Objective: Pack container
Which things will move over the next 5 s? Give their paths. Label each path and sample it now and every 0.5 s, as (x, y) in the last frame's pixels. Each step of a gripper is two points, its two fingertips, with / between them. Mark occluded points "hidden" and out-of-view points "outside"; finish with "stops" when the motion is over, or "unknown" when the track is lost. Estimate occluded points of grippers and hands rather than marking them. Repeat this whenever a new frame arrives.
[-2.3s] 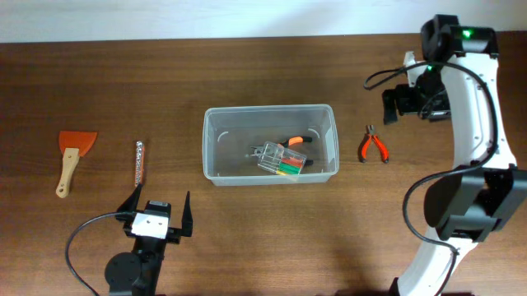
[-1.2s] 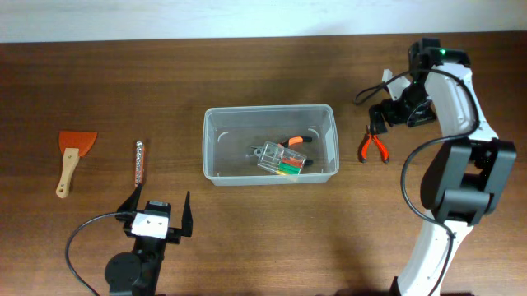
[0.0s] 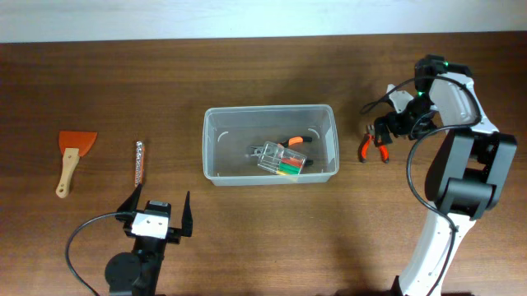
robot's right gripper: (376, 144)/(407, 138) (376, 143)/(407, 136) (376, 146)/(407, 138) (371, 146)/(402, 137) (372, 146)/(403, 137) (373, 149)/(404, 139) (374, 147)/(404, 137) (377, 146)/(401, 138) (380, 144)/(397, 139) (383, 142)/(389, 140) (384, 142)/(388, 140)

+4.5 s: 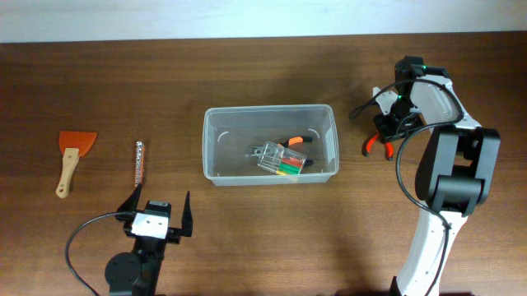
red-handled pliers: (380, 141) (380, 141) (380, 142) (384, 127) (390, 108) (360, 96) (314, 107) (289, 114) (281, 116) (283, 133) (284, 139)
robot's right gripper: (383, 142)/(389, 140) (384, 142)/(388, 140) (384, 142)/(386, 141) (386, 137)/(387, 137) (394, 105)/(394, 105) (362, 93)/(363, 93) (313, 107)/(313, 107) (296, 111)/(297, 111) (287, 119)/(288, 120) (293, 142)/(295, 143) (290, 142)/(297, 146)

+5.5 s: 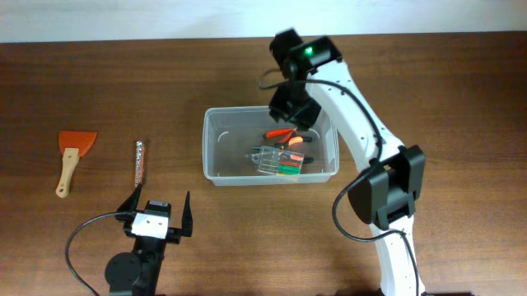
robot's left gripper: (141, 186)/(186, 193) (141, 186)/(186, 193) (141, 186)/(186, 193) (141, 186)/(186, 193) (141, 186)/(186, 193) (141, 186)/(186, 193) (141, 186)/(186, 193) (130, 191)/(176, 195) (63, 190)/(125, 183) (48, 148)/(111, 144) (60, 120)/(113, 116)
robot's right gripper: (278, 117)/(295, 125) (320, 59)/(365, 61) (406, 60)/(457, 54) (470, 80)/(521, 80) (477, 65)/outside (461, 80)/(506, 80) stops

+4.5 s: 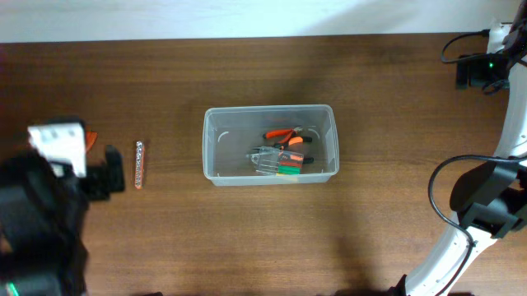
robot's left gripper: (48, 148)/(111, 144) (60, 120)/(113, 116) (75, 136)/(123, 130) (82, 138)/(127, 131) (82, 133)/(127, 125) (83, 123)/(126, 117) (84, 123)/(126, 117) (93, 125)/(133, 122) (122, 124)/(159, 125) (106, 153)/(145, 150) (107, 158)/(145, 152)

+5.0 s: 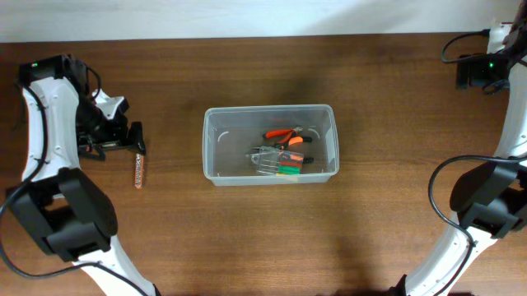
robot's left gripper: (107, 158)/(145, 152) (100, 147)/(141, 144) (97, 149)/(137, 145) (100, 151)/(140, 148) (104, 159)/(143, 156) (108, 158)/(145, 156) (119, 156)/(155, 156) (116, 163)/(152, 161) (118, 162)/(153, 161) (118, 169)/(153, 168) (118, 172)/(153, 169)

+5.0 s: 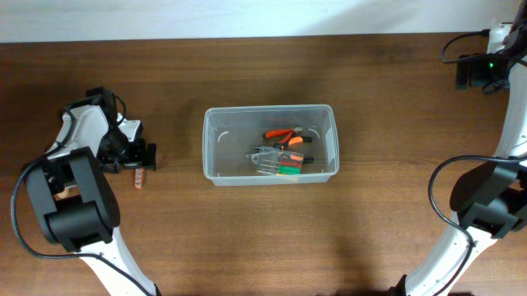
robot's left gripper: (118, 172)/(153, 169) (117, 169)/(153, 167) (117, 168)/(152, 166) (128, 162)/(163, 162) (126, 162)/(161, 163) (127, 163)/(160, 162) (131, 164)/(156, 164) (136, 164)/(151, 164) (138, 164)/(148, 164) (136, 165)/(142, 165) (135, 166)/(139, 166)

